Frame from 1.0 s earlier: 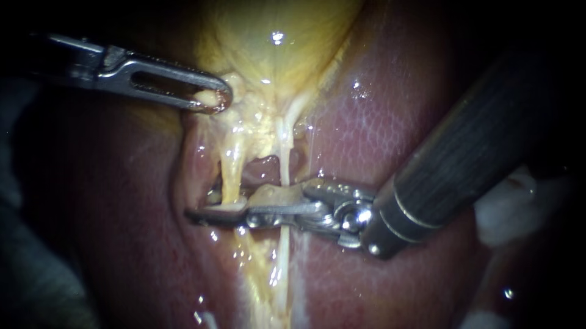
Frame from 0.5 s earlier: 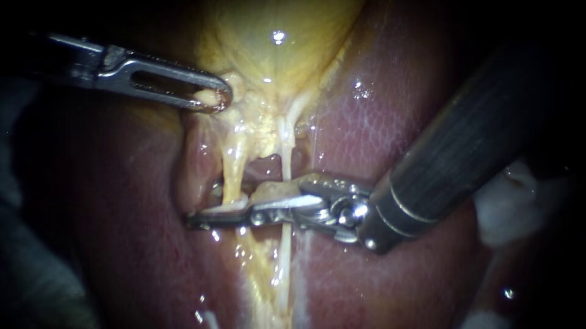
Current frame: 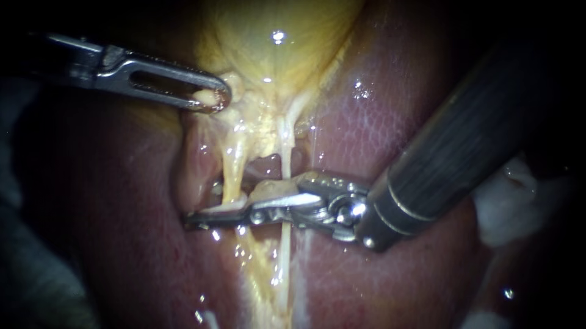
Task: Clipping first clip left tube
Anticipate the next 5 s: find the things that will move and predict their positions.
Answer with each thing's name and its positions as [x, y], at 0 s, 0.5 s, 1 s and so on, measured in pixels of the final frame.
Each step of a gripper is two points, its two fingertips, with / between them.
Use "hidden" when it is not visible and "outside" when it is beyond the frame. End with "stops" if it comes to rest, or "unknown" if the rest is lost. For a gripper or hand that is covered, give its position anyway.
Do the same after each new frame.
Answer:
white surgical clip: [224, 202] [243, 194] [264, 202] [277, 211] [270, 224] [260, 239] [252, 244] [247, 250] [241, 257] [236, 262] [231, 259]
yellowish tube (cystic duct): [241, 223] [254, 222] [254, 223] [255, 225] [254, 227] [253, 228] [250, 229] [248, 231] [245, 233] stops
right gripper: [186, 222]/[212, 190] [204, 216]/[225, 181] [227, 225]/[247, 187] [242, 235]/[261, 196] [236, 251]/[248, 209] [232, 270]/[230, 229] [226, 275]/[222, 235] [220, 281]/[216, 242] [214, 287]/[209, 249] [207, 289]/[203, 256] [199, 273]/[199, 260]

